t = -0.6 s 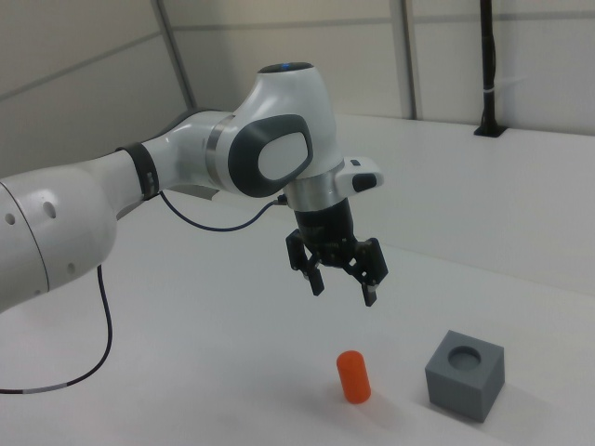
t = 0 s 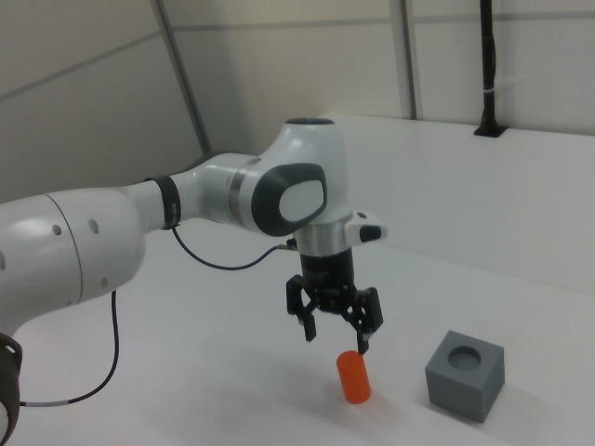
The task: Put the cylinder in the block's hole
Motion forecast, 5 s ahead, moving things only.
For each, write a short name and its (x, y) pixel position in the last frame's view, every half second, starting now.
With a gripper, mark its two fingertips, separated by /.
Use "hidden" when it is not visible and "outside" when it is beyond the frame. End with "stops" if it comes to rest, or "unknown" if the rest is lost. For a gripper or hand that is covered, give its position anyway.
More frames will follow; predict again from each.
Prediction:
orange cylinder: (353, 376) (353, 376) (353, 376) (365, 366) (392, 342) (420, 324) (448, 328) (455, 335) (457, 342) (459, 348) (462, 347)
gripper: (362, 354)/(314, 342) (361, 388)/(314, 377) (369, 380)/(323, 371) (359, 384)/(334, 379) (376, 344)/(350, 341) (440, 334)/(413, 322) (461, 341)/(435, 327) (459, 360)/(433, 346) (459, 363)/(434, 349) (466, 363)/(440, 349) (475, 368)/(434, 346)

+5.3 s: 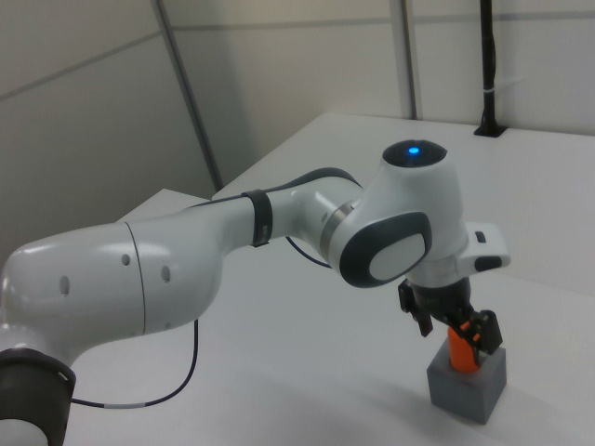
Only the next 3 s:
gripper: (479, 358)/(430, 333) (449, 322)/(399, 301) (400, 303)/(350, 287) stops

